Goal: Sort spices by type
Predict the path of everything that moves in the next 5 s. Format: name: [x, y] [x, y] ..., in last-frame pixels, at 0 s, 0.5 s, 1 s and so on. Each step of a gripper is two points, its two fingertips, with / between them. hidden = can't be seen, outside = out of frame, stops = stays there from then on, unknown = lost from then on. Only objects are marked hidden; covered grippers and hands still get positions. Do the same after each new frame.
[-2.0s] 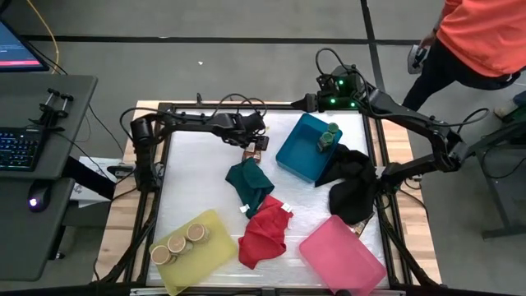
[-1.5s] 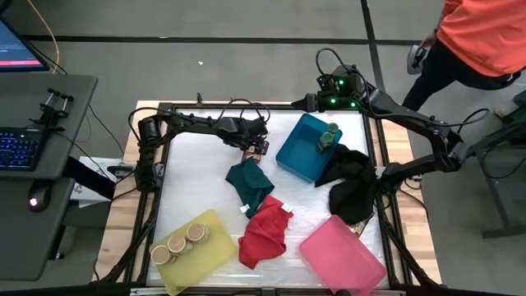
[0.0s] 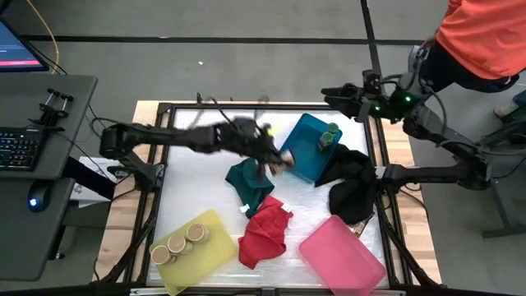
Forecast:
orange snack packet: [280, 162] [308, 221] [327, 246] [334, 254] [342, 262] [343, 267] [343, 267] [343, 267] hidden hidden hidden
robot's left gripper: [286, 158]/[286, 158] [318, 217]/[318, 218] [330, 247]/[330, 249] [328, 248]/[323, 257] [328, 239]/[322, 250] [287, 179]/[286, 185] [253, 167]/[253, 167] [252, 158]/[252, 158] stops
robot's right gripper: [324, 97]/[321, 90] [318, 117]/[321, 108] [318, 119]/[320, 110] [318, 116]/[321, 107] [318, 114]/[321, 107] [314, 152]/[321, 144] [326, 225]/[330, 220] [345, 274]/[345, 274] [347, 268]/[347, 268] [349, 259]/[349, 259] [342, 249]/[342, 249]

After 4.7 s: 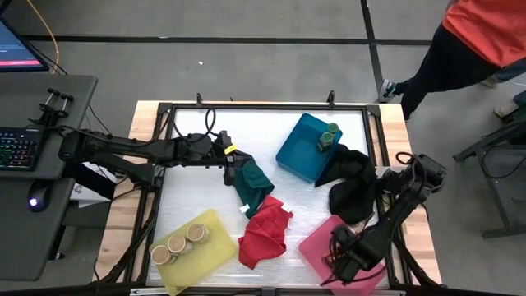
dark green cloth: [250, 184] [250, 184] [250, 184] [250, 184] [250, 184] [250, 184] [250, 184] [249, 183] [247, 178] [238, 165] [227, 149]
robot's left gripper: [252, 157]/[252, 157] [252, 157]/[252, 157] [251, 157]/[251, 157] [251, 157]/[251, 157] [251, 158]/[251, 158] [251, 158]/[251, 158] [251, 158]/[251, 158] [249, 185]/[249, 185] [250, 189]/[250, 189] [221, 141]/[221, 141] [234, 143]/[234, 143]
robot's right gripper: [345, 252]/[345, 252] [342, 251]/[342, 251] [342, 251]/[342, 251] [333, 256]/[333, 256] [318, 246]/[318, 246] [350, 216]/[350, 216] [359, 192]/[359, 192] [338, 182]/[338, 182] [326, 173]/[326, 173] [321, 176]/[321, 176] [321, 175]/[321, 175]

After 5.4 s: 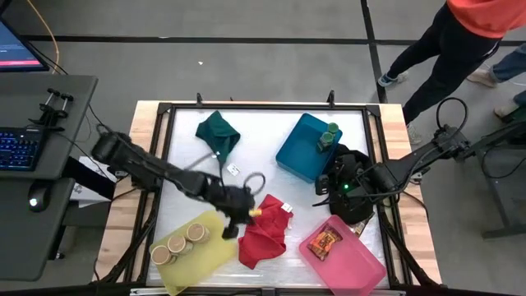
red cloth: [265, 233] [254, 205] [244, 178] [240, 167] stops
black cloth: [350, 183] [350, 183] [350, 183] [350, 183] [350, 183] [351, 182] [346, 186] [344, 187] [344, 187] [344, 188] [341, 191]
robot's left gripper: [255, 221]/[255, 221] [266, 224]/[266, 224] [241, 171]/[241, 171] [221, 133]/[221, 133] [242, 130]/[242, 130] [245, 146]/[245, 146] stops
robot's right gripper: [322, 176]/[322, 176] [322, 176]/[322, 176] [325, 179]/[325, 179] [338, 179]/[338, 179] [350, 183]/[350, 183] [345, 184]/[345, 184] [324, 200]/[324, 200] [313, 197]/[313, 197] [350, 175]/[350, 175] [356, 178]/[356, 178] [338, 195]/[338, 195]

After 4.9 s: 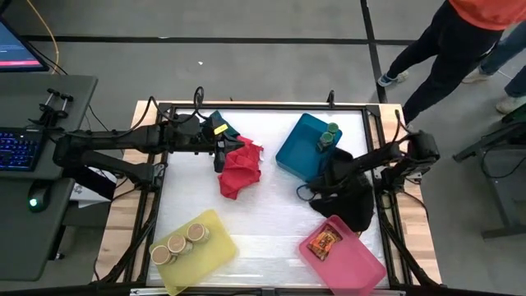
black cloth: [344, 191] [333, 193] [333, 193] [333, 193] [332, 195] [312, 205] [279, 207] [251, 198] [250, 189] [251, 195] [251, 197]
robot's right gripper: [346, 193]/[346, 193] [308, 201]/[308, 201] [290, 204]/[290, 204] [341, 183]/[341, 183] [351, 187]/[351, 187] [316, 197]/[316, 197] [300, 208]/[300, 208] [262, 190]/[262, 190] [256, 147]/[256, 147] [285, 141]/[285, 141] [336, 186]/[346, 183]

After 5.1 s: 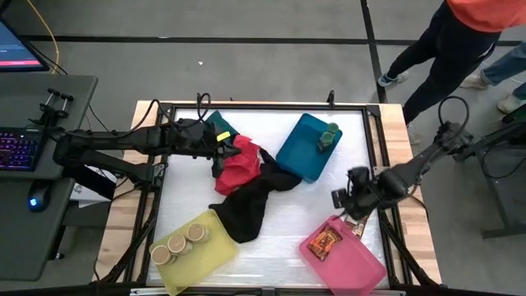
brown snack packet: [358, 220] [358, 220] [356, 221] [355, 221] hidden [339, 262] [345, 271] [342, 269] stops
robot's left gripper: [242, 150]/[242, 150] [242, 150]/[242, 150] [241, 150]/[241, 150] [241, 150]/[241, 150] [241, 148]/[241, 148] [241, 148]/[241, 148] [241, 147]/[241, 147] [240, 149]/[240, 149] [220, 150]/[220, 150] [211, 158]/[211, 158] [211, 160]/[211, 160]
robot's right gripper: [338, 196]/[350, 194] [350, 212]/[365, 214] [350, 215]/[365, 218] [356, 215]/[362, 215] [334, 199]/[335, 199] [335, 260]/[336, 258] [342, 267]/[343, 264] [346, 274]/[351, 261] [335, 195]/[335, 194] [341, 162]/[341, 162] [342, 185]/[342, 185]

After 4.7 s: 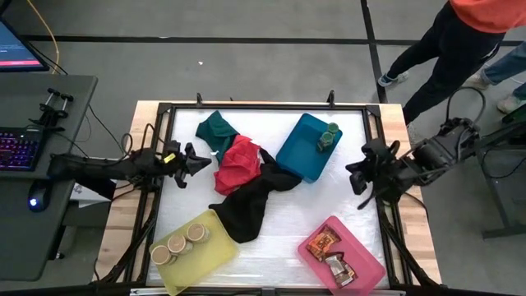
robot's left gripper: [211, 161]/[211, 161] [211, 161]/[211, 161] [211, 161]/[211, 161] [211, 160]/[211, 161] [211, 161]/[211, 161] [204, 160]/[204, 160] [204, 165]/[204, 165] [207, 172]/[207, 172] stops
robot's right gripper: [346, 166]/[346, 166] [329, 186]/[329, 186] [333, 163]/[333, 163] [327, 169]/[327, 169] stops

